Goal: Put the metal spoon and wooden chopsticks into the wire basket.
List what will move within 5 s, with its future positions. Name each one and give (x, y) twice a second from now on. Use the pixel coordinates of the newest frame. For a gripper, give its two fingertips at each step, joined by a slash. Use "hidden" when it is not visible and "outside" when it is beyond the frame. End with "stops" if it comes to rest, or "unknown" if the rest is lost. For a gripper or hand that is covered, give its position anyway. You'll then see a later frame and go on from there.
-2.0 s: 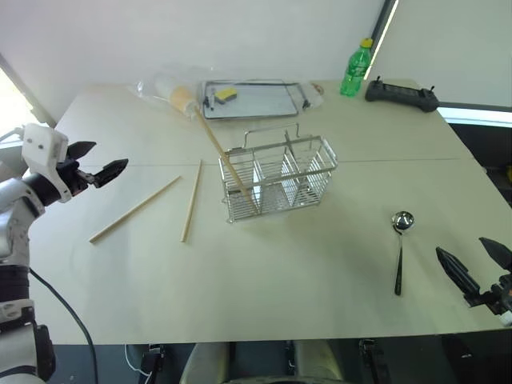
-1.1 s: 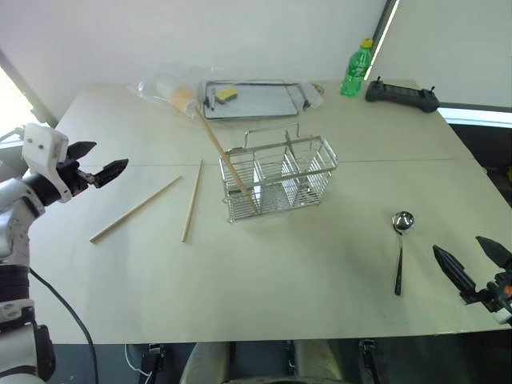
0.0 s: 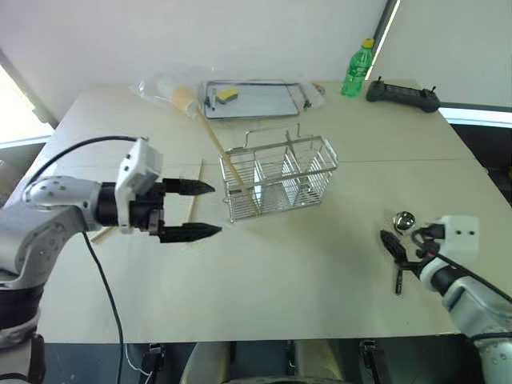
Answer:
metal spoon: (401, 252) (398, 250) (401, 251) (414, 235) (346, 105) (318, 88) (299, 155) (298, 170) (303, 171) stops
left gripper: (215, 190)/(222, 229) (236, 210)/(235, 254) (237, 213)/(234, 257) (239, 206)/(238, 250) (229, 148)/(244, 184) (226, 134)/(245, 168) (226, 128)/(245, 163) (202, 138)/(221, 169) (160, 155)/(179, 181) (151, 169)/(168, 190) (159, 170)/(174, 188)
right gripper: (381, 230)/(418, 230) (378, 237)/(413, 235) (394, 238)/(402, 237) (409, 221)/(416, 220) (340, 90)/(347, 89) (313, 72)/(319, 71) (325, 83)/(362, 81) (345, 135)/(379, 123) (344, 225)/(364, 188) (342, 260)/(357, 215) (341, 263)/(361, 220)

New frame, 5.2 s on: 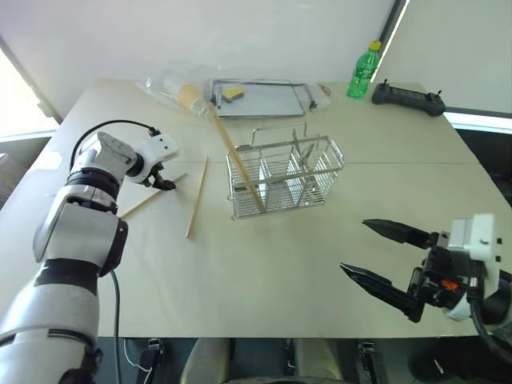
metal spoon: (305, 171) (305, 171) (305, 171) (305, 171) (306, 169) (309, 164) (309, 159) stops
wooden chopstick: (141, 205) (139, 195) (175, 159) (238, 107) (264, 98) (265, 133) (264, 160) stops
wooden chopstick: (198, 198) (198, 198) (198, 198) (198, 198) (199, 197) (201, 197) (200, 197) (199, 197) (195, 198) (179, 192) (157, 190)
left gripper: (162, 171)/(176, 187) (162, 168)/(169, 173) (195, 124)/(200, 127) (252, 56)/(257, 60) (255, 29)/(261, 33) (206, 38)/(213, 43) (174, 82)/(187, 90) (187, 150)/(206, 160) (189, 162)/(200, 167) (184, 159)/(196, 163) (168, 159)/(184, 164)
right gripper: (340, 264)/(362, 222) (342, 262)/(363, 219) (343, 259)/(363, 215) (342, 254)/(363, 212) (340, 249)/(363, 209) (338, 249)/(360, 209) (335, 249)/(358, 210) (331, 248)/(356, 210) (333, 242)/(360, 205) (334, 236)/(363, 200) (336, 228)/(365, 194)

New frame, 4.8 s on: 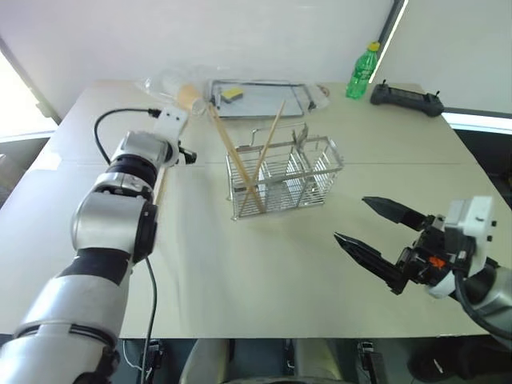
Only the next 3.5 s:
wooden chopstick: (162, 182) (151, 201) (153, 200) (154, 172) (166, 69) (207, 105) (248, 140) (265, 158)
left gripper: (176, 152)/(196, 158) (157, 169)/(166, 171) (160, 170)/(168, 172) (157, 140)/(162, 142) (153, 19)/(161, 21) (196, 28)/(215, 33) (239, 38)/(270, 45) (258, 39)/(293, 47)
right gripper: (334, 234)/(362, 198) (341, 220)/(371, 188) (342, 218)/(372, 187) (334, 260)/(356, 222) (345, 259)/(367, 220) (348, 249)/(372, 213) (351, 240)/(376, 206) (350, 235)/(376, 202)

